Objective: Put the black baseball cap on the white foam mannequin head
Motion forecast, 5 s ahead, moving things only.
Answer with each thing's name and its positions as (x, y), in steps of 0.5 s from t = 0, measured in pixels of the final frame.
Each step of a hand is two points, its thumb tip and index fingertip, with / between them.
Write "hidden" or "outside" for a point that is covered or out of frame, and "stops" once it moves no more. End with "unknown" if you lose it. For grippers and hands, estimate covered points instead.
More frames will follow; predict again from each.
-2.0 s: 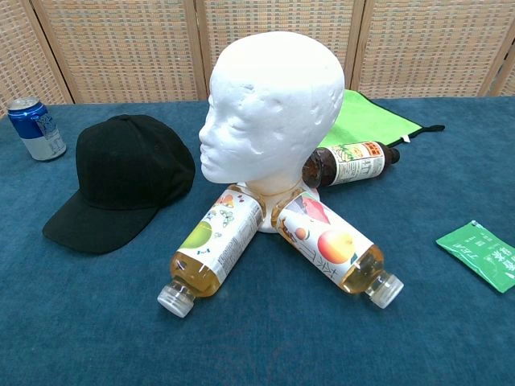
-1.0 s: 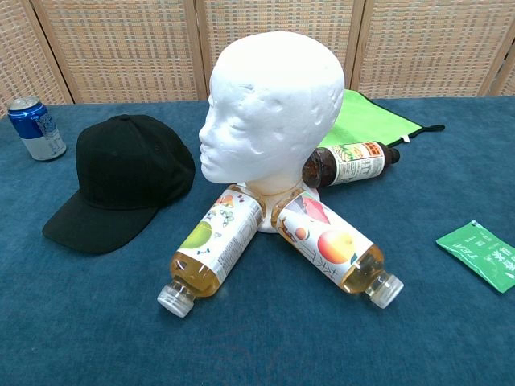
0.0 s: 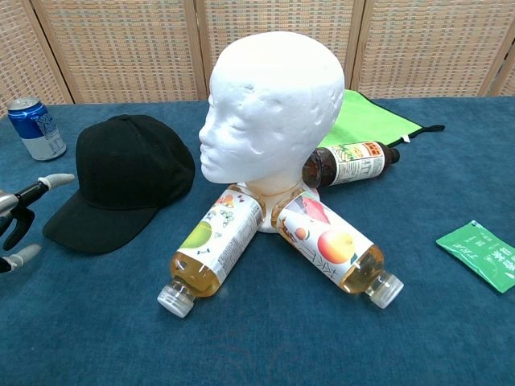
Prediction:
black baseball cap: (122, 183) (123, 183) (127, 181) (130, 176) (133, 172) (136, 149) (128, 102) (118, 31) (129, 0) hidden (275, 23)
five-fingered robot hand: (39, 248)/(73, 177) (53, 249)/(90, 182) (66, 247)/(104, 186) (75, 239)/(105, 192) (77, 225)/(97, 197) (74, 188)/(91, 169) (57, 126)/(71, 110) (31, 46)/(50, 32) (39, 0)/(61, 0) outside (175, 42)/(195, 14)

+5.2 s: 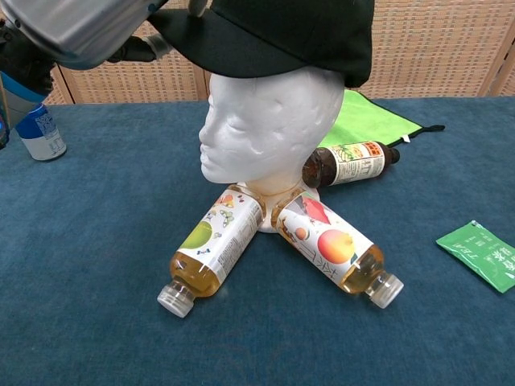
black baseball cap: (275, 23) (269, 44) (270, 55) (270, 62) (267, 68) (262, 77) (250, 98) (250, 101) stops
five-fingered robot hand: (175, 42)/(195, 14) (175, 68)/(193, 45) (173, 74)/(193, 51) (172, 80)/(193, 58) (170, 91)/(190, 71) (163, 98)/(190, 77) (149, 115)/(195, 80) (148, 131)/(184, 94) (145, 133)/(179, 98) (119, 159)/(181, 65) (68, 183)/(110, 67)

